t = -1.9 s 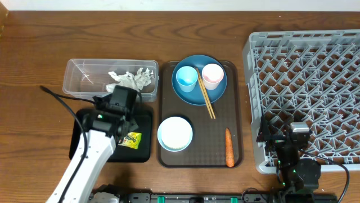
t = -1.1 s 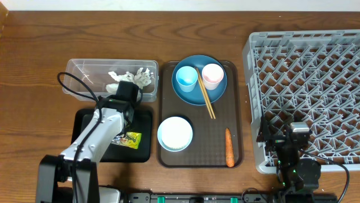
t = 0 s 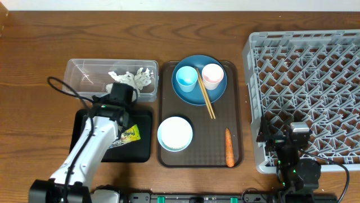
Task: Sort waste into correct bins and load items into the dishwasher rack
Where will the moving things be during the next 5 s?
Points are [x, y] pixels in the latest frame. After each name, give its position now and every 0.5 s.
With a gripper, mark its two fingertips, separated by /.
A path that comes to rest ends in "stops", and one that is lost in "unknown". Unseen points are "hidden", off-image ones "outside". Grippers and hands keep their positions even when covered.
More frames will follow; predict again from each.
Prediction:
yellow foil snack wrapper: [123, 136] [123, 136] [122, 135] [122, 134] [123, 132] [124, 130] [124, 129] [122, 121] [119, 91] [121, 79] [123, 72]
left gripper: [110, 125]/[129, 129] [109, 130]/[127, 133] [112, 130]/[125, 132] [114, 130]/[124, 132] [116, 130]/[123, 131] [117, 130]/[122, 131] [117, 129]/[122, 130] [115, 120]/[120, 121] [111, 92]/[117, 93] [109, 83]/[122, 85] [118, 83]/[135, 87]

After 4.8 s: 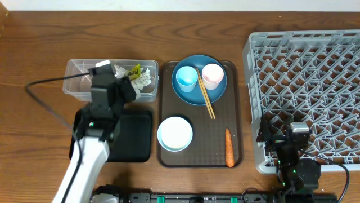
light blue bowl: [175, 134] [175, 134] [175, 134] [175, 134] [175, 134] [174, 133] [169, 131] [148, 127] [127, 122] [125, 120] [123, 118]
white rice: [175, 133] [175, 133] [175, 133] [175, 133] hidden hidden hidden hidden [124, 124] [121, 128] [117, 133]
left gripper: [107, 78]/[125, 80] [133, 91]/[150, 97] [158, 104]/[175, 114] [181, 117]/[196, 130] [187, 126]/[196, 135] [187, 129]/[192, 133] [180, 126]/[185, 130] [155, 119]/[159, 123] [129, 111]/[134, 114] [124, 113]/[128, 114] [119, 116]/[123, 113]

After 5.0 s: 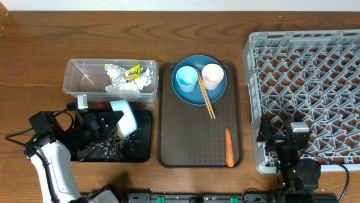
light blue bowl: [123, 118] [122, 116] [121, 113] [116, 114] [111, 115] [112, 115] [140, 118] [159, 122] [168, 126] [178, 130] [179, 130]
left gripper: [119, 116]/[123, 113] [116, 114]/[120, 110] [114, 112]/[118, 108] [108, 112]/[112, 109] [103, 113]/[106, 109] [105, 112]/[109, 108] [141, 111]/[145, 113] [167, 114]/[174, 120] [181, 118]/[194, 127] [196, 122]/[213, 133] [206, 129]/[223, 138]

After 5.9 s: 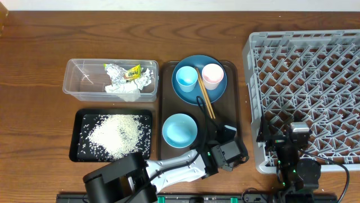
orange carrot: hidden hidden hidden [182, 126] hidden hidden hidden hidden hidden [181, 122] [199, 128]
left gripper: [222, 141]/[236, 145] [223, 141]/[233, 144] [204, 133]/[214, 136] [164, 124]/[174, 128] [130, 122]/[139, 126] [131, 125]/[141, 129] [132, 127]/[141, 131] [134, 124]/[143, 129] [144, 123]/[153, 126] [176, 131]/[186, 133] [193, 137]/[203, 139]

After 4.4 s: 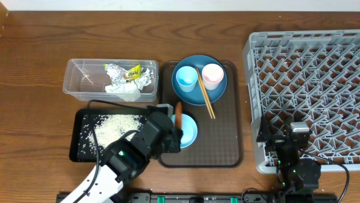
orange carrot: [178, 121] [195, 126] [215, 136] [217, 140] [218, 145] [220, 148] stops
left gripper: [173, 130]/[182, 131] [190, 135]/[199, 138] [209, 143]/[218, 146] [210, 145]/[221, 149] [211, 148]/[224, 151] [187, 129]/[202, 135] [172, 118]/[188, 122] [169, 116]/[186, 116] stops

